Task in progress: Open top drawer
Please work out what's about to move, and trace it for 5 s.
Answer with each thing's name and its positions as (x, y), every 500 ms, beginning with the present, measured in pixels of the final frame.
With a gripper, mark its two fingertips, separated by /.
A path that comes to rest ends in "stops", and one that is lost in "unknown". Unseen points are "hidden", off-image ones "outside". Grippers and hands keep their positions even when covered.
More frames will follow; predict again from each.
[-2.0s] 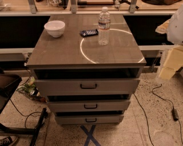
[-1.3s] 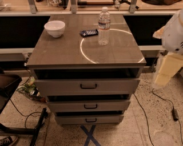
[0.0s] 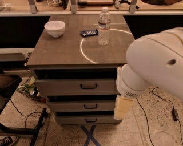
grey top drawer with black handle: (87, 83) (87, 83) (87, 83) (87, 83) (87, 83) (87, 83) (87, 83) (87, 83) (87, 83) (87, 86) (87, 87)
robot gripper with yellow fingers: (118, 119)/(119, 71) (114, 119)/(114, 73) (107, 119)/(106, 75) (99, 120)/(97, 78) (90, 121)/(89, 80) (89, 119)/(88, 80) (88, 116)/(87, 80) (88, 112)/(88, 80) (89, 107)/(89, 84) (89, 102)/(89, 91) (89, 102)/(89, 92)

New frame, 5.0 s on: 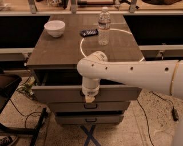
grey top drawer with black handle: (87, 87) (87, 87) (87, 89) (87, 90) (87, 89) (87, 89) (87, 89) (87, 89) (87, 89) (87, 91) (87, 93)
robot gripper with yellow fingers: (89, 102)/(89, 92) (91, 103)/(91, 94) (93, 105)/(93, 96) (97, 101)/(97, 94) (105, 88)/(105, 82) (111, 79)/(111, 74) (113, 78)/(113, 73) (112, 84)/(111, 79) (110, 90)/(110, 85) (108, 93)/(108, 89) (110, 98)/(110, 94)

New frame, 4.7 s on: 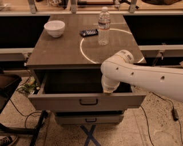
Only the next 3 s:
grey top drawer with black handle: (87, 91) (87, 94) (87, 98) (87, 99) (87, 100) (87, 101) (87, 105)
robot gripper with yellow fingers: (107, 94)/(107, 90) (112, 101)/(111, 96) (116, 107)/(115, 102) (116, 108)/(116, 103) (116, 110)/(116, 104) (117, 113)/(116, 101) (120, 120)/(115, 92)

